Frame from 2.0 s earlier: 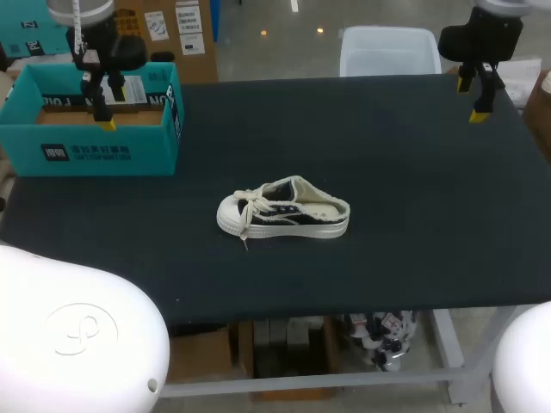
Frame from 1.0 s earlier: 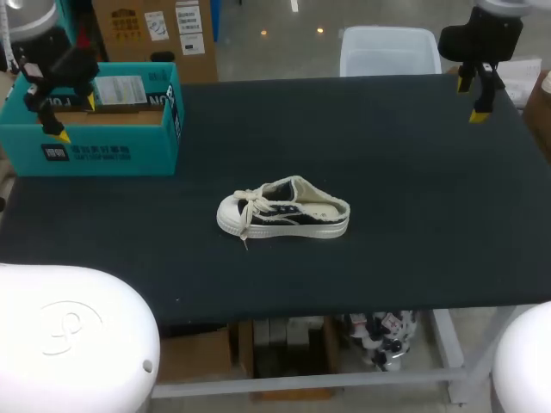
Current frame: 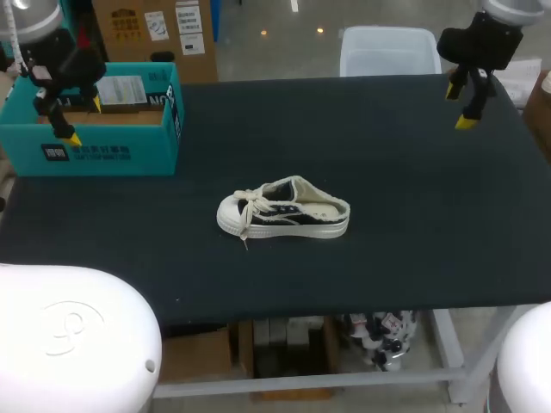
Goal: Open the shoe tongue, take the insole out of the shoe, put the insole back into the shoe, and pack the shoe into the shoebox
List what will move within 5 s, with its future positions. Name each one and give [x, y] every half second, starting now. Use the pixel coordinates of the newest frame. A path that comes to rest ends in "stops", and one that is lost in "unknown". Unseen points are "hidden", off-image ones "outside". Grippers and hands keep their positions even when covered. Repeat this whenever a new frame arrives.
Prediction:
robot's left gripper: [88, 123] [106, 130] [135, 137] [142, 139] [163, 143] [183, 146] [207, 144] [224, 146] [240, 152] [250, 156] [251, 154]
robot's right gripper: [455, 109] [434, 133] [413, 158] [409, 164] [397, 171] [381, 192] [361, 204] [349, 213] [342, 218] stops

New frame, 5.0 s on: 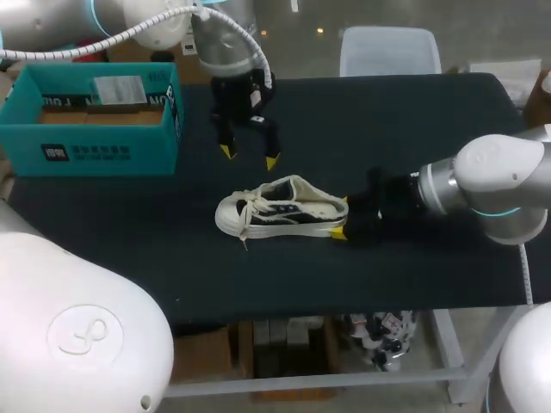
robot's left gripper: [251, 154] [275, 163] [284, 175] [283, 185] [276, 180] [270, 179] [239, 186] [228, 189] [236, 166] [261, 155] [269, 156]

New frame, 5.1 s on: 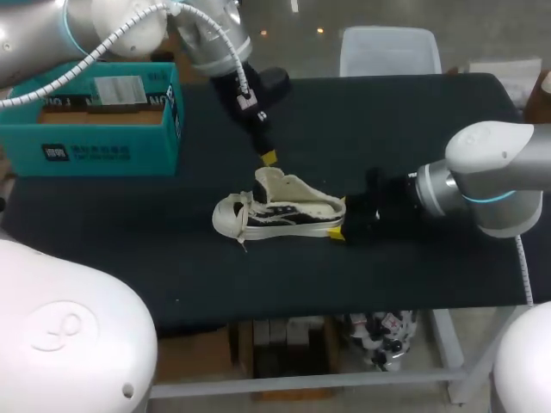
robot's left gripper: [270, 155] [285, 175] [288, 192] [287, 207] [286, 218] [285, 223] [285, 223] [283, 222] [282, 217] [283, 212] [283, 209]

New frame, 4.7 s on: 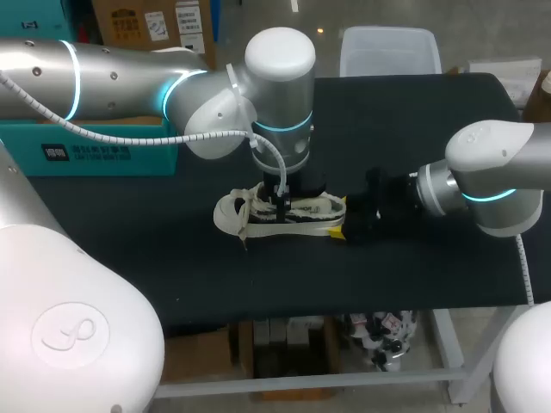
white and blue insole: [282, 213] [283, 212] [284, 210] [288, 206] [290, 197] [297, 182] [305, 164] [305, 146] [270, 135] [230, 149] [196, 162]
robot's left gripper: [283, 211] [283, 210] [290, 212] [294, 201] [294, 189] [299, 176] [309, 162] [305, 143] [260, 134] [215, 151] [189, 165]
robot's right gripper: [338, 219] [338, 219] [338, 219] [338, 219] [338, 219] [338, 219] [343, 217] [359, 190] [343, 154] [314, 151] [300, 164]

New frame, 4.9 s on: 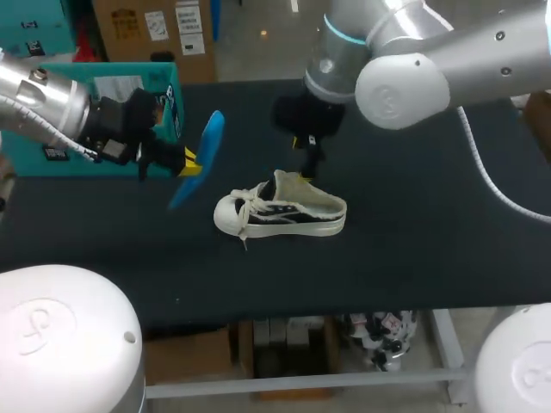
black and white canvas shoe: [280, 209] [280, 209] [280, 208] [284, 203] [289, 199] [292, 200] [293, 208] [296, 212] stops
white and blue insole: [198, 161] [189, 169] [188, 172] [202, 163] [221, 151] [246, 137] [256, 136] [247, 142] [233, 157] [231, 178] [245, 211]
robot's left gripper: [193, 163] [182, 172] [183, 174] [192, 171] [216, 153] [241, 140] [253, 136] [236, 145] [226, 153] [220, 177] [243, 211]
robot's right gripper: [301, 160] [294, 174] [294, 176] [297, 174] [304, 170] [306, 174] [308, 186] [314, 193] [314, 194] [324, 192] [329, 193]

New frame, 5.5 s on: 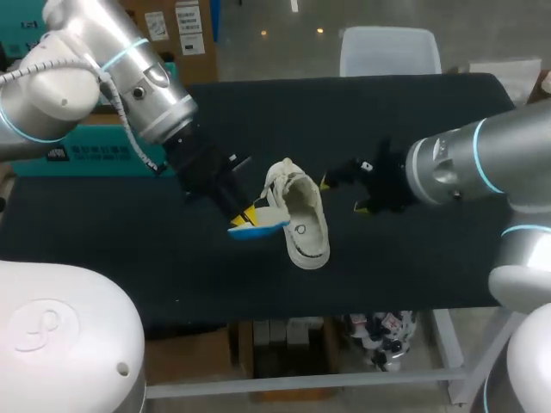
white and blue insole: [260, 223] [272, 231] [284, 243] [289, 244] [294, 243] [297, 243] [296, 242] [294, 240] [295, 242] [296, 244] [298, 246]
robot's left gripper: [251, 220] [262, 228] [275, 242] [281, 243] [284, 241] [288, 241] [287, 240] [284, 240] [284, 235] [276, 229] [278, 224]
robot's right gripper: [345, 196] [353, 193] [346, 203] [346, 204] [334, 220] [328, 227] [321, 224] [318, 230] stops

